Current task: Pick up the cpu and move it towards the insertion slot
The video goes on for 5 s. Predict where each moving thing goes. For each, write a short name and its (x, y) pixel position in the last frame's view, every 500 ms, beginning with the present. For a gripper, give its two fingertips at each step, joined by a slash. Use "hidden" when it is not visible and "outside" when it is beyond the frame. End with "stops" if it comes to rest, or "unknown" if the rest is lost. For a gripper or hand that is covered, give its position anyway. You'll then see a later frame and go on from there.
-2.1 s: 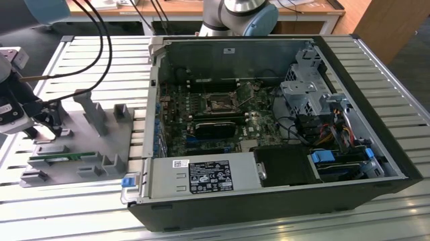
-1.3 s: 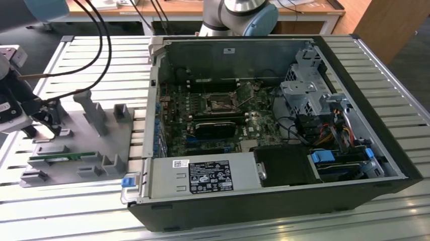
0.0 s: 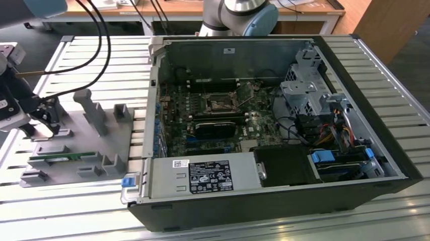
silver square CPU: (42, 133) (41, 132) (40, 132) (39, 131) (39, 130) (38, 129) (37, 128) stops

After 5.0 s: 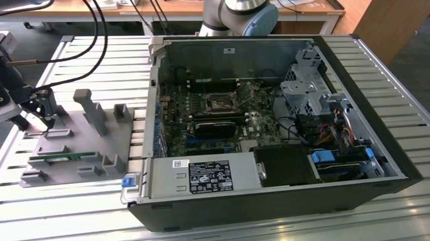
silver square CPU: (36, 126) (35, 125) (34, 125) (34, 124) (33, 123) (32, 122) (32, 121) (32, 120) (31, 120) stops
gripper: (52, 124)/(31, 126) (52, 124)/(30, 125) (51, 123)/(29, 125) (51, 123)/(29, 124) (50, 122)/(28, 124) (50, 121)/(28, 123) (49, 120)/(27, 122) (49, 120)/(26, 121) stops

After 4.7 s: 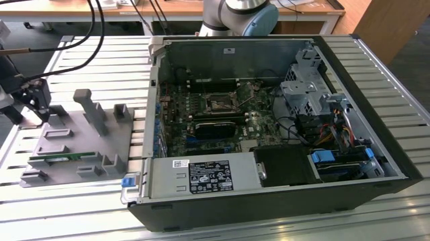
silver square CPU: (30, 118) (29, 118) (28, 117) (28, 116) (27, 115) (26, 114) (25, 114) (25, 113) (24, 112) stops
gripper: (47, 118)/(25, 119) (47, 117)/(24, 119) (46, 116)/(23, 118) (45, 115)/(22, 117) (45, 115)/(22, 116) (44, 114)/(21, 115) (43, 113)/(20, 114) (42, 112)/(19, 113) stops

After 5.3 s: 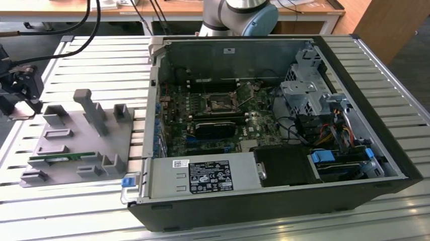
silver square CPU: (21, 110) (21, 109) (20, 108) (19, 107) (18, 106) (17, 105) (16, 104) (16, 103) stops
gripper: (40, 109)/(16, 110) (40, 108)/(16, 110) (39, 107)/(15, 109) (38, 106)/(14, 108) (37, 105)/(13, 107) (36, 104)/(12, 106) (35, 103)/(11, 105) (35, 102)/(10, 104) stops

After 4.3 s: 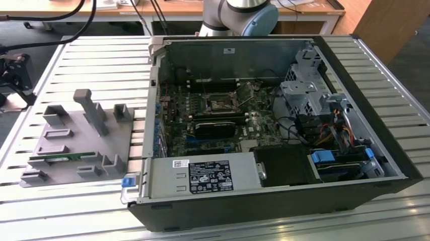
silver square CPU: (14, 102) (13, 101) (13, 101) (12, 100) (11, 99) (10, 98) (9, 97) (8, 97) (7, 96) stops
gripper: (34, 101)/(9, 103) (33, 100)/(8, 102) (32, 100)/(7, 101) (32, 99)/(6, 100) (31, 98)/(6, 100) (30, 97)/(5, 99) (29, 96)/(4, 98) (29, 96)/(3, 97) (28, 95)/(2, 96) stops

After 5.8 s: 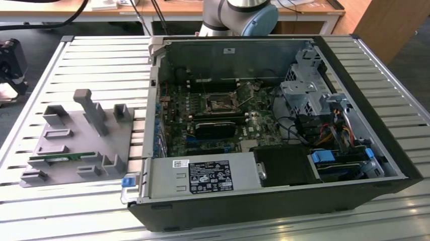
silver square CPU: (3, 92) (2, 91) (2, 90) (1, 89) (1, 88) (1, 86) (0, 84) (0, 82) hidden hidden hidden
gripper: (25, 91)/outside (24, 90)/outside (23, 89)/outside (22, 88)/outside (21, 87)/outside (20, 85)/outside (17, 83)/outside (14, 79)/outside (10, 75)/outside (8, 72)/outside (8, 71)/outside

